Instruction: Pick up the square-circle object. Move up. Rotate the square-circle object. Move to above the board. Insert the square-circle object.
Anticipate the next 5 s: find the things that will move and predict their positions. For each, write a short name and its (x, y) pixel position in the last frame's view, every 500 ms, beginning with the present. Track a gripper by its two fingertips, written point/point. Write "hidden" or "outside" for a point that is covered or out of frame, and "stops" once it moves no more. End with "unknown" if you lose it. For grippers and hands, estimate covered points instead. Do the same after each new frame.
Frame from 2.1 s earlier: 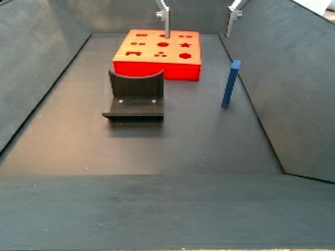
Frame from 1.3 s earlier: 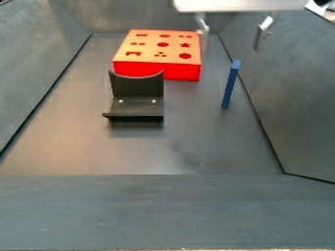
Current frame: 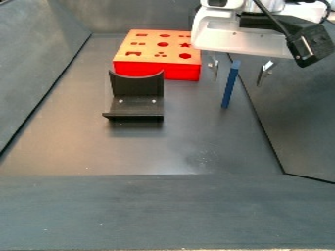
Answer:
blue square-circle peg: (231, 84) (232, 84) (233, 83) (234, 82) (239, 64) (225, 41) (218, 14) (220, 11) (219, 11) (218, 31) (213, 57)
gripper: (217, 79)/(255, 84) (225, 79)/(242, 81) (226, 79)/(243, 81) (226, 76)/(243, 78) (230, 57)/(249, 60) (214, 33)/(234, 35) (208, 1)/(230, 3) outside outside (207, 24)/(228, 24) (204, 52)/(222, 52)

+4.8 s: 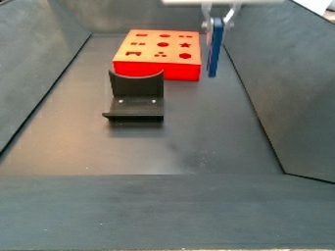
blue square-circle peg: (215, 48) (211, 71) (210, 77) (209, 84) stops
gripper: (205, 42)/(224, 42) (201, 68)/(219, 67) (200, 80)/(216, 80) (189, 77)/(226, 77) (191, 53)/(232, 53) (193, 48)/(235, 53) (195, 46)/(233, 56) (199, 44)/(229, 59) (205, 43)/(223, 60) (209, 42)/(218, 61) (208, 57)/(216, 76)

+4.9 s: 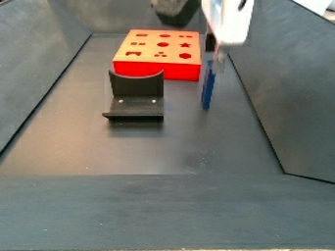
blue square-circle peg: (209, 85) (209, 85) (209, 74) (211, 51) (215, 21) (208, 3) hidden hidden hidden hidden hidden
gripper: (209, 53)/(217, 72) (206, 73)/(213, 93) (207, 71)/(210, 80) (209, 46)/(213, 55) (213, 13)/(218, 20) outside outside outside outside outside outside

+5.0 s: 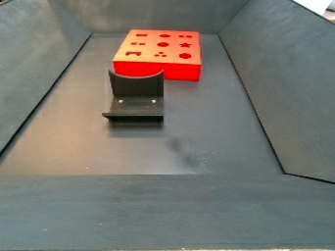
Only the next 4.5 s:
blue square-circle peg: hidden (185, 0) (187, 1) (187, 7) (187, 14) (187, 18) (188, 19) (187, 19) (186, 26) (185, 31)
gripper: outside outside outside (180, 4)/(193, 5) (181, 15)/(193, 16) (181, 16)/(193, 17) (182, 17)/(194, 18) (181, 17)/(193, 18) (179, 24)/(191, 24) (179, 30)/(191, 31)

